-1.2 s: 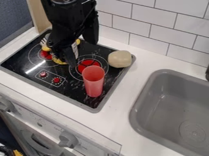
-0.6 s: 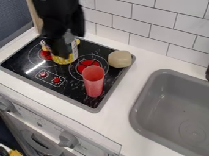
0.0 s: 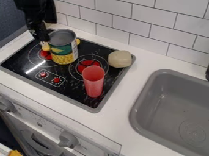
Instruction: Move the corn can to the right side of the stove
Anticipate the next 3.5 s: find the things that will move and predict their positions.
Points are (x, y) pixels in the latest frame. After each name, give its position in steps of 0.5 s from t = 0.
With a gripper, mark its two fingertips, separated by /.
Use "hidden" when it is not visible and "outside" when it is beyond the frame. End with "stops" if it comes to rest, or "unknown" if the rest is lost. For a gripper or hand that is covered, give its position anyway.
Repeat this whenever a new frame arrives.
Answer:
corn can: (63, 47) (63, 47) (63, 47) (67, 49) (84, 58) (101, 67) (109, 72) (117, 78)
red plastic cup: (93, 81) (93, 81) (93, 81) (93, 81) (94, 82) (96, 84) (100, 90) (105, 96)
black robot gripper: (44, 41)/(52, 23) (32, 35)/(40, 20) (37, 44)/(46, 29) (47, 53)/(58, 37) (64, 62)/(77, 45) (81, 69)/(95, 52) (86, 71)/(102, 55) (92, 74)/(108, 59)

